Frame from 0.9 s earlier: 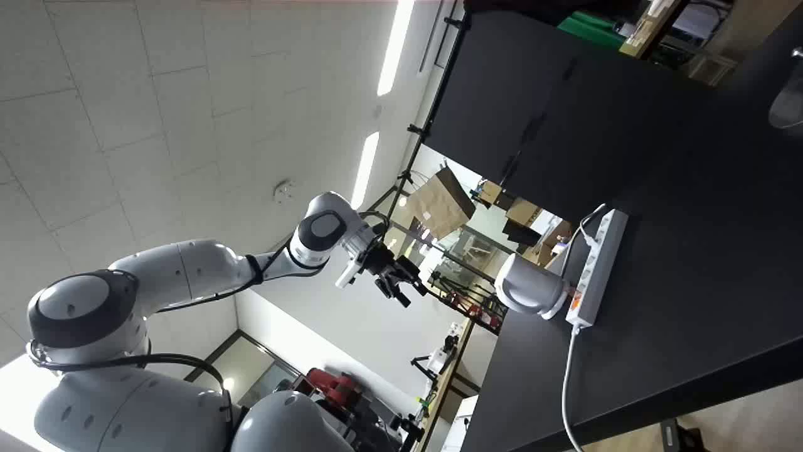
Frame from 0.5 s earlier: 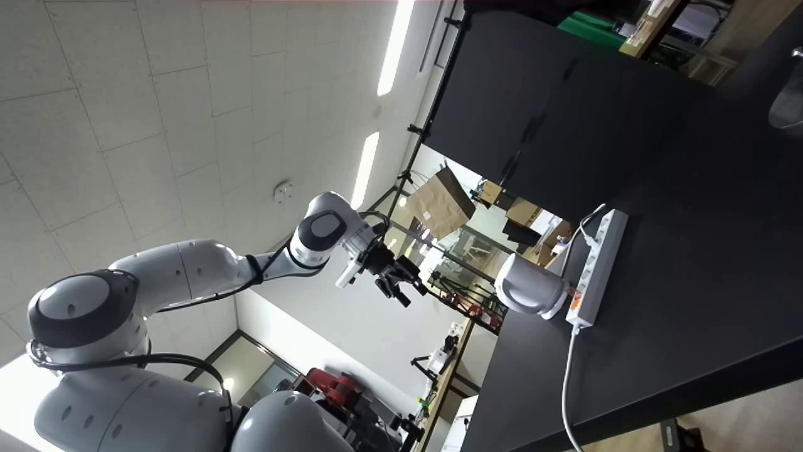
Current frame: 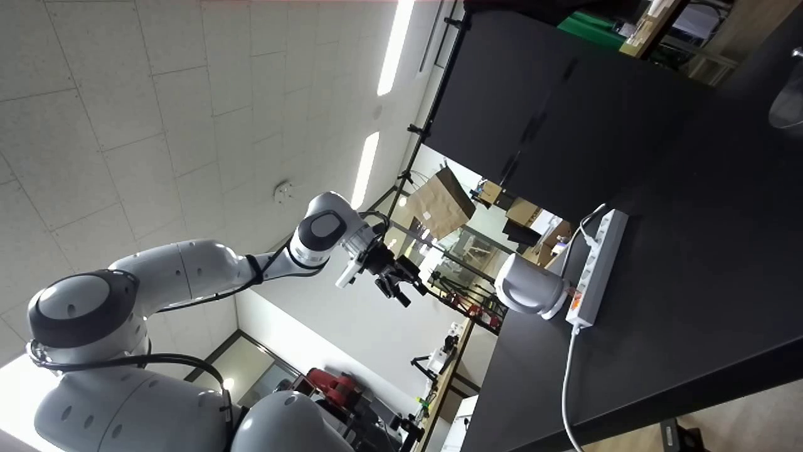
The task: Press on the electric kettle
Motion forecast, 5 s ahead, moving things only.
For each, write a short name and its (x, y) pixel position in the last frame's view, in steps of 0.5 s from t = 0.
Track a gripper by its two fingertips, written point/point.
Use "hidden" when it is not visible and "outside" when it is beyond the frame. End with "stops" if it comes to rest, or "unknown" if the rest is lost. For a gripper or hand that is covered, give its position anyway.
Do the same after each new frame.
gripper: (426, 293)/(410, 305) (426, 293)/(410, 305) (427, 291)/(411, 304) (444, 273)/(429, 288) (455, 264)/(449, 271) (461, 266)/(461, 267) (462, 266)/(462, 266) (467, 269)/(467, 269) (480, 275)/(479, 275) (485, 281)/(485, 281) (492, 285)/(492, 285)

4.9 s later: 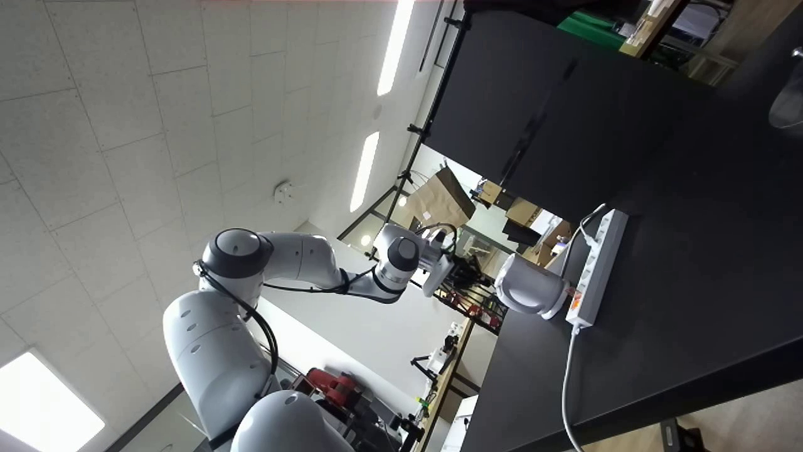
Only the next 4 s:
gripper: (490, 284)/(490, 284) (496, 287)/(496, 287) (497, 286)/(497, 286) (497, 283)/(497, 283) (489, 281)/(489, 281) (472, 273)/(471, 274) (473, 264)/(465, 276) (474, 260)/(462, 281) (474, 262)/(461, 283)

